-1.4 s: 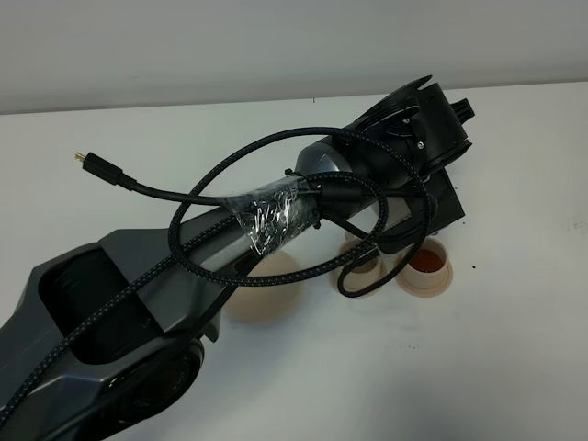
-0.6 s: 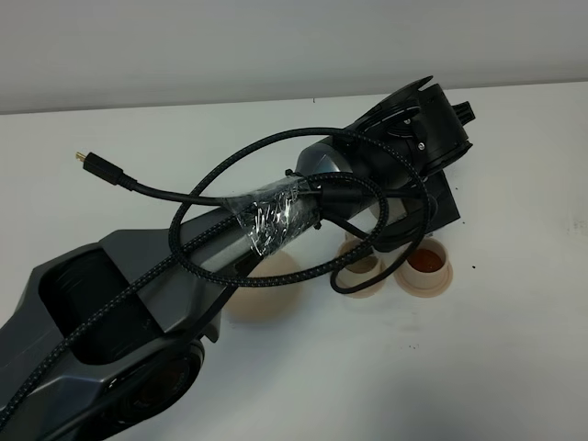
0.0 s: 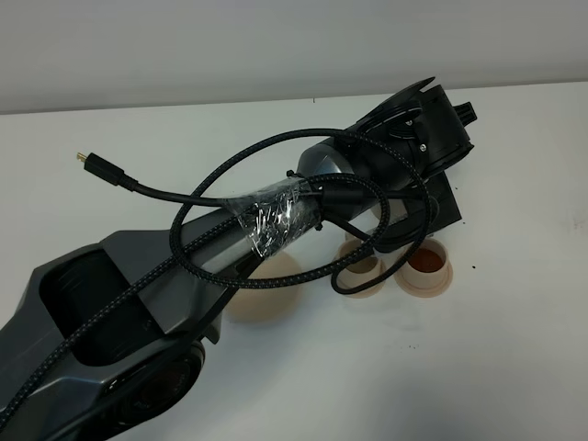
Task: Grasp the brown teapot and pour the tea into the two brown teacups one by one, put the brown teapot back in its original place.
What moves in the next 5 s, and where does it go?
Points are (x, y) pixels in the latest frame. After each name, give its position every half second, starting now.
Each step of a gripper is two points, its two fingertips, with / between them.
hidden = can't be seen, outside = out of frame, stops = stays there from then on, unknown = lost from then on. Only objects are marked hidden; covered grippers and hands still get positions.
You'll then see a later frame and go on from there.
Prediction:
brown teapot: (406, 194) (409, 196) (411, 201) (413, 205) (413, 205) (413, 205) (414, 205) (410, 194) (403, 190) (394, 195) (392, 189)
black robot gripper: (390, 164)/(396, 157) (393, 167)/(398, 160) (395, 172)/(401, 164) (397, 175)/(403, 168) (398, 175)/(403, 168) (398, 175)/(403, 168) (398, 176)/(403, 169) (387, 169)/(392, 162) (371, 171)/(376, 163) (353, 186)/(358, 177) (350, 183)/(355, 175)

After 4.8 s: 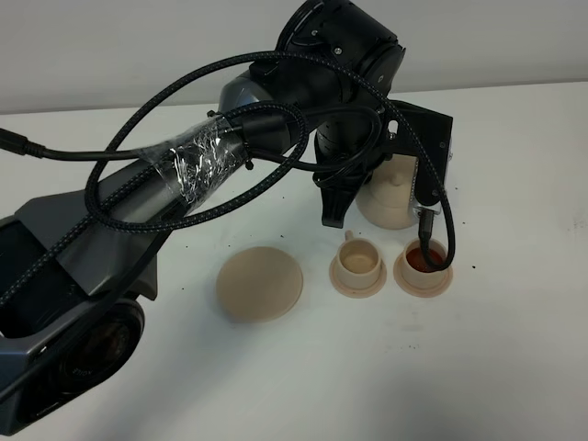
brown teapot: (393, 190) (388, 187) (360, 188) (298, 196) (298, 210) (301, 225) (307, 221) (309, 215) (308, 198) (321, 182) (329, 185)
black robot gripper: (352, 184)/(356, 175) (347, 183)/(351, 174) (318, 186)/(322, 177) (253, 195)/(258, 187) (256, 206)/(260, 198) (261, 217)/(265, 209) (269, 215)/(273, 207) (270, 210)/(275, 202) (270, 192)/(275, 183) (284, 170)/(288, 162) (294, 167)/(300, 160)

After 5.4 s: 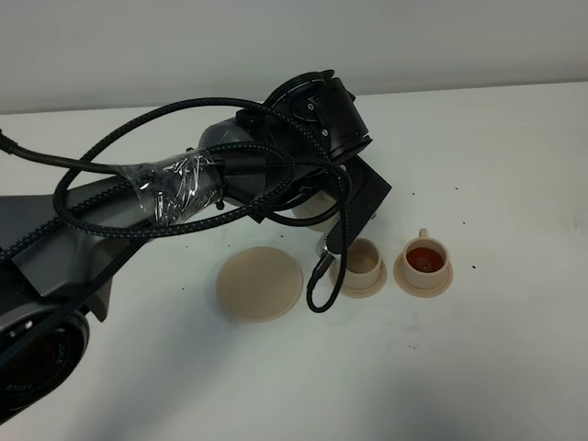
brown teapot: (327, 194) (324, 195) (328, 198) (332, 201) (335, 204) (335, 204) (337, 206) (340, 208) stops
black robot gripper: (296, 173)/(301, 165) (296, 171)/(302, 164) (302, 173)/(308, 166) (308, 175)/(314, 168) (313, 179)/(318, 171) (314, 178)/(320, 170) (317, 179)/(323, 171) (321, 180)/(326, 173) stops

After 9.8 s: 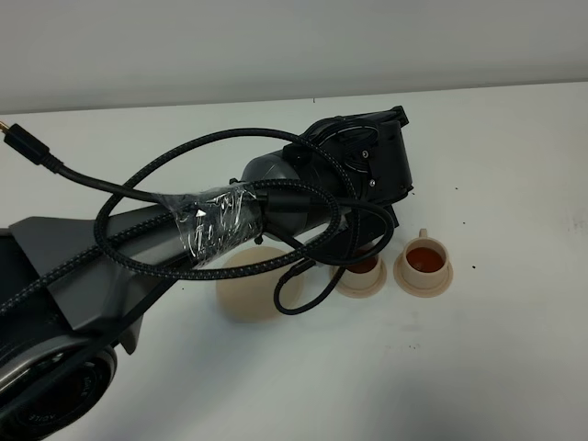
brown teapot: (339, 208) (340, 208) (340, 209) (342, 210) (345, 212) (347, 215) (349, 219) (346, 222) (342, 223) (346, 225) (355, 229)
black robot gripper: (324, 178)/(330, 171) (324, 179)/(330, 172) (324, 179)/(330, 172) (327, 180)/(333, 173) (330, 183)/(336, 175) (332, 186)/(338, 179) (330, 191)/(335, 184) (319, 200)/(325, 193) (308, 210)/(313, 203) (308, 220)/(313, 212) (314, 228)/(318, 220)

